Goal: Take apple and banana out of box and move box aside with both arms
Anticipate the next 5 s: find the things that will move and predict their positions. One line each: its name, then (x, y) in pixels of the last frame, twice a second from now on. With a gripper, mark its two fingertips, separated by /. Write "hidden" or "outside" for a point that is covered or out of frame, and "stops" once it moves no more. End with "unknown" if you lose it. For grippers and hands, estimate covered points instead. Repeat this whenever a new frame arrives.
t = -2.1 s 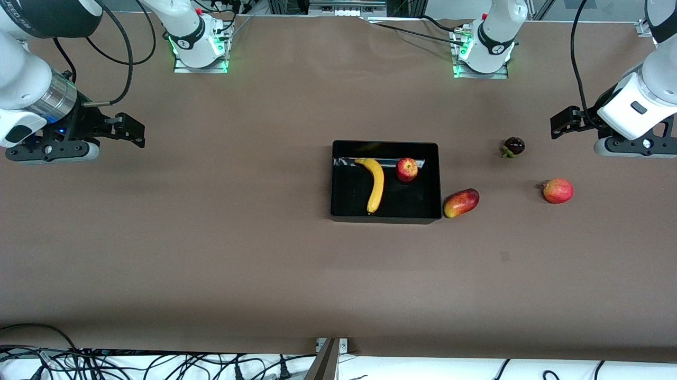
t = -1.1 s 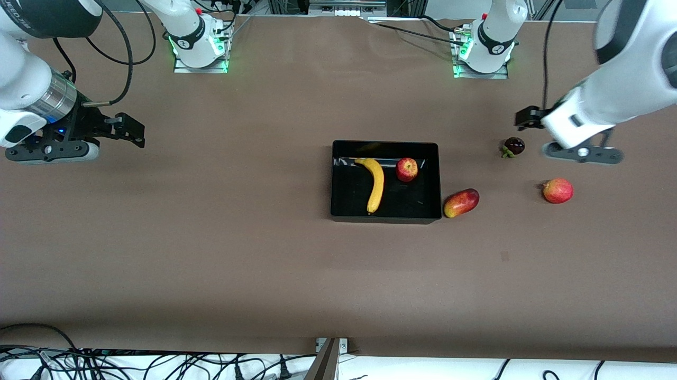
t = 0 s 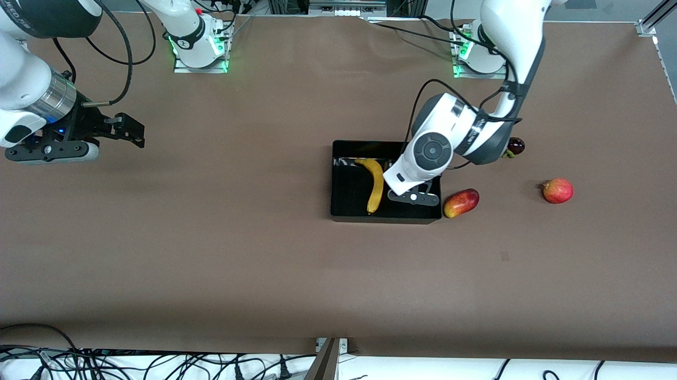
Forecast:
robot's left gripper: (395, 170)/(425, 174) (393, 170)/(421, 174) (398, 173)/(416, 176) (435, 165)/(457, 168) (465, 162)/(486, 166) (460, 158)/(479, 161) (465, 158)/(494, 163) (403, 164)/(434, 170) (354, 182)/(382, 180) (358, 181)/(380, 180) (362, 181)/(372, 181)

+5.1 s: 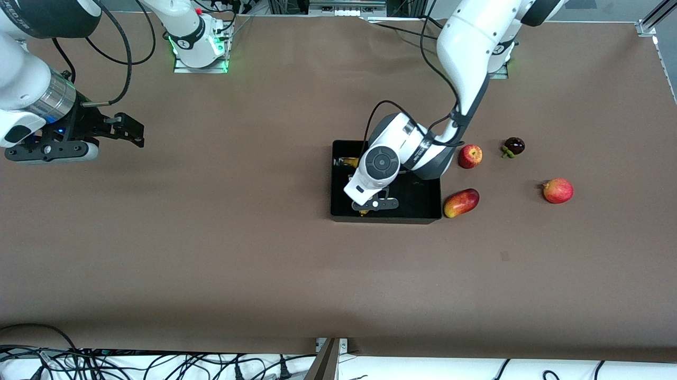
yellow banana: (366, 184) (428, 186) (491, 188) (504, 195) (505, 201) stops
black rectangular box: (386, 182) (386, 182) (386, 182) (386, 182) (386, 182) (386, 182) (386, 182) (386, 182) (388, 183) (337, 199) (266, 195)
robot's left gripper: (363, 181)/(373, 181) (397, 176)/(409, 175) (489, 187)/(501, 191) (510, 204)/(519, 209) (504, 198)/(524, 211) (539, 166)/(571, 185) (563, 148)/(607, 155) (569, 134)/(612, 135) (556, 139)/(598, 141) (558, 145)/(600, 147) (559, 145)/(601, 147)
robot's right gripper: (99, 146)/(141, 144) (99, 147)/(141, 144) (107, 151)/(149, 147) (121, 154)/(162, 150) (176, 148)/(212, 138) (281, 162)/(313, 156) (311, 166)/(341, 164) (326, 167)/(345, 166) (333, 176)/(335, 175) (277, 191)/(279, 191) (193, 190)/(194, 189)

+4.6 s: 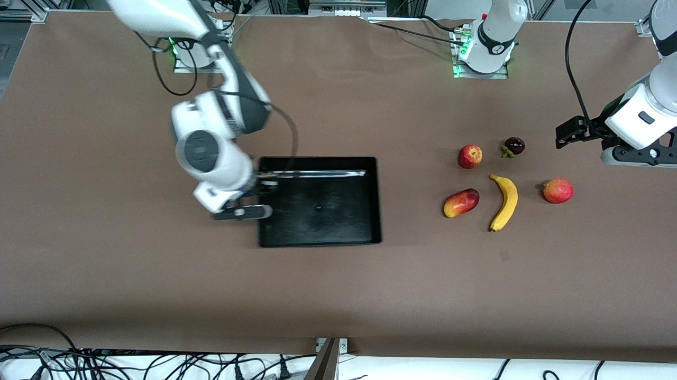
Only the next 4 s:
black rectangular box: (319, 202) (251, 193) (204, 186) (198, 183) stops
robot's right gripper: (256, 192)/(258, 192) (175, 188)/(176, 187) (152, 180)/(154, 180) (144, 178)/(146, 178) (140, 179)/(146, 178) (119, 185)/(147, 180) (107, 154)/(143, 146) (92, 117)/(132, 109) (89, 119)/(129, 111)

